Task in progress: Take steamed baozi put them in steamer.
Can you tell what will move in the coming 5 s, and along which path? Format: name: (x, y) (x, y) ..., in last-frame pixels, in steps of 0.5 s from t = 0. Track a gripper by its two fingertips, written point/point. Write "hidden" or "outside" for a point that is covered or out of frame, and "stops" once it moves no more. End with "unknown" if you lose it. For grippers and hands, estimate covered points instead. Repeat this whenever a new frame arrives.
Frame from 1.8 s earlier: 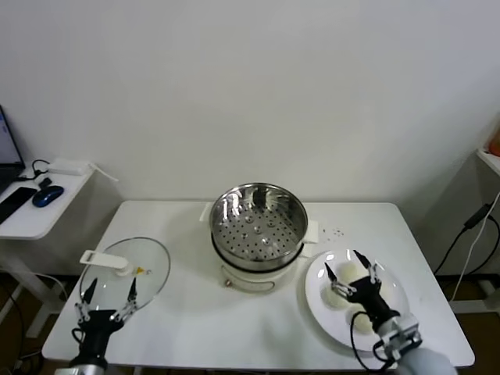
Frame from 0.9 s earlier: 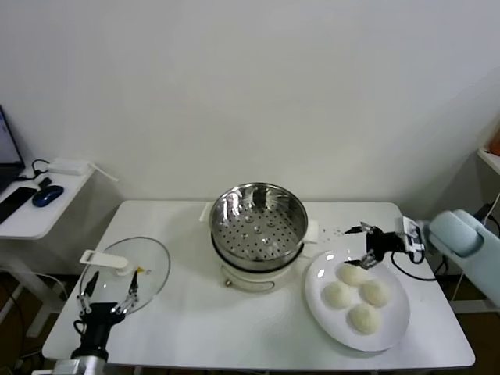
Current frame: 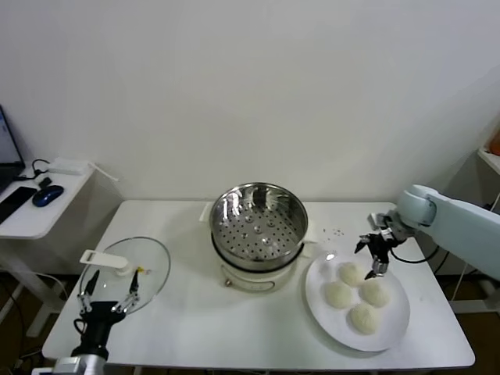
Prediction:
white baozi: (352, 273) (352, 273) (352, 273) (351, 272) (344, 265) (323, 240) (303, 215) (286, 195) hidden hidden hidden
robot's left gripper: (97, 268)/(135, 268) (96, 268)/(134, 268) (96, 269)/(134, 268) (96, 270)/(134, 269) (94, 270)/(132, 269) (94, 269)/(132, 268) (92, 269)/(131, 268) (90, 270)/(129, 268) (88, 274)/(128, 272) stops
robot's right gripper: (357, 252)/(365, 278) (351, 257)/(359, 283) (349, 261)/(356, 287) (348, 262)/(354, 284) (345, 250)/(353, 272) (333, 216)/(346, 238) (300, 190)/(319, 209) (264, 190)/(286, 201) (250, 197)/(272, 204) (246, 205)/(268, 210) (244, 206)/(270, 212)

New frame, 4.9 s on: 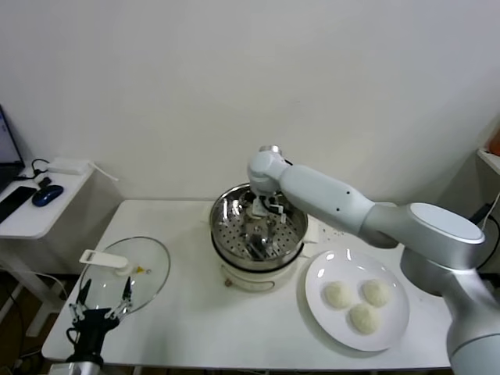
white baozi: (338, 295) (338, 295) (338, 295) (338, 295) (338, 295) (338, 295) (338, 295) (338, 294) (339, 288) (337, 263) (312, 231)
robot's left gripper: (88, 277)/(127, 274) (88, 277)/(127, 274) (89, 275)/(128, 272) (92, 273)/(131, 270) (93, 275)/(132, 272) (93, 278)/(132, 275) (94, 278)/(133, 275) (96, 277)/(135, 274) (96, 277)/(134, 274) (97, 276)/(134, 273) (101, 274)/(138, 272)
robot's right gripper: (245, 206)/(270, 212) (248, 200)/(275, 207) (296, 191)/(321, 210) (347, 219)/(359, 247) (351, 261)/(359, 290) (341, 274)/(347, 303) (336, 278)/(343, 307) (335, 282)/(341, 306) (336, 278)/(341, 300) (336, 249)/(342, 272) (311, 217)/(316, 241)

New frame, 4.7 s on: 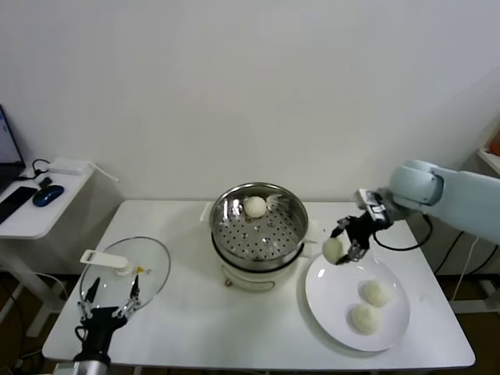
white baozi: (334, 250) (298, 219) (258, 212) (237, 225) (234, 229) stops
robot's right gripper: (330, 235)/(336, 260) (293, 205)/(298, 229) (252, 203)/(255, 224) (236, 216)/(239, 237) (232, 218)/(236, 239) (231, 218)/(235, 241) (239, 210)/(244, 235) (290, 199)/(299, 225) (348, 235)/(360, 264) (363, 276)/(377, 307) (365, 295)/(380, 327)

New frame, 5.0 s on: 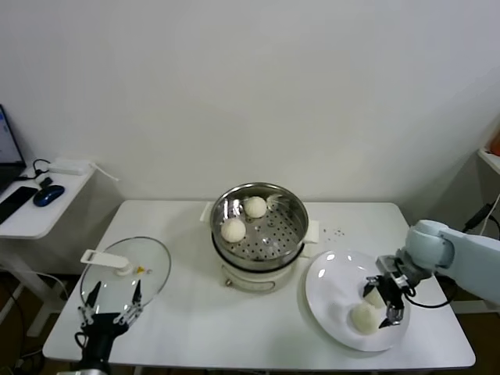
white baozi: (365, 318) (365, 318) (365, 318) (363, 315) (360, 300) (337, 250) (300, 223) (270, 220) (262, 237) (261, 247) (261, 250)
robot's left gripper: (99, 279)/(138, 277) (100, 279)/(139, 277) (102, 279)/(140, 277) (102, 279)/(140, 278) (102, 279)/(140, 277) (105, 278)/(142, 277) (109, 277)/(146, 278) (107, 282)/(144, 284) (110, 281)/(147, 283) stops
robot's right gripper: (365, 295)/(380, 327) (359, 300)/(373, 331) (357, 301)/(372, 332) (356, 302)/(369, 328) (351, 287)/(365, 314) (327, 239)/(345, 263) (289, 213)/(314, 230) (258, 218)/(285, 225) (250, 236)/(276, 238) (250, 246)/(276, 246) (249, 252)/(276, 250)

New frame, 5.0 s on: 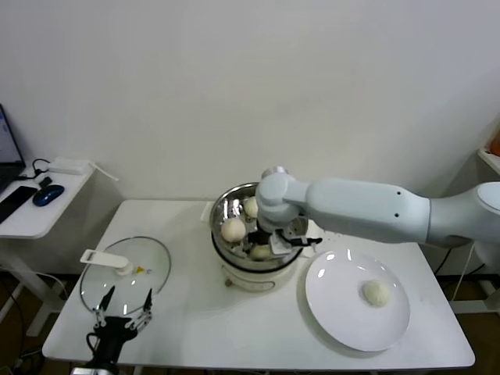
white baozi: (376, 293) (376, 293) (376, 293) (376, 293) (376, 293) (376, 293) (376, 293) (376, 293) (376, 289) (376, 283) (352, 235)
robot's left gripper: (113, 284)/(149, 286) (114, 285)/(150, 287) (114, 284)/(150, 286) (115, 271)/(152, 272) (115, 269)/(152, 269) (112, 273)/(149, 273) (111, 276)/(148, 276) (111, 277)/(148, 277) (110, 278)/(147, 278) (110, 276)/(147, 276) (113, 273)/(150, 273)
robot's right gripper: (249, 252)/(276, 250) (246, 245)/(276, 244) (257, 220)/(289, 227) (314, 204)/(335, 230) (373, 239)/(388, 268) (385, 268)/(397, 297) (374, 275)/(385, 303) (372, 278)/(382, 306) (370, 279)/(380, 304) (373, 274)/(382, 298) (354, 231)/(362, 255)

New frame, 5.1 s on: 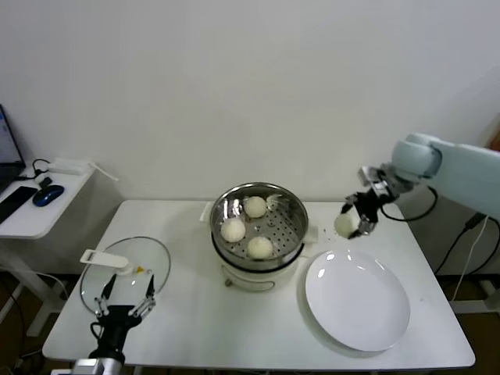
white baozi: (347, 225) (312, 217) (284, 213) (284, 222) stops
robot's left gripper: (114, 273)/(151, 273) (113, 271)/(150, 271) (109, 274)/(147, 274) (110, 277)/(147, 277) (110, 277)/(147, 277) (110, 278)/(147, 278) (110, 276)/(148, 276) (111, 276)/(149, 276) (111, 279)/(149, 278) (107, 278)/(145, 276) (104, 278)/(143, 277)
robot's right gripper: (346, 220)/(354, 243) (302, 189)/(308, 212) (281, 202)/(287, 224) (284, 211)/(289, 232) (283, 213)/(287, 234) (282, 208)/(287, 232) (285, 194)/(291, 220) (289, 182)/(286, 210) (305, 174)/(286, 198) (349, 217)/(321, 227) (357, 258)/(328, 263)

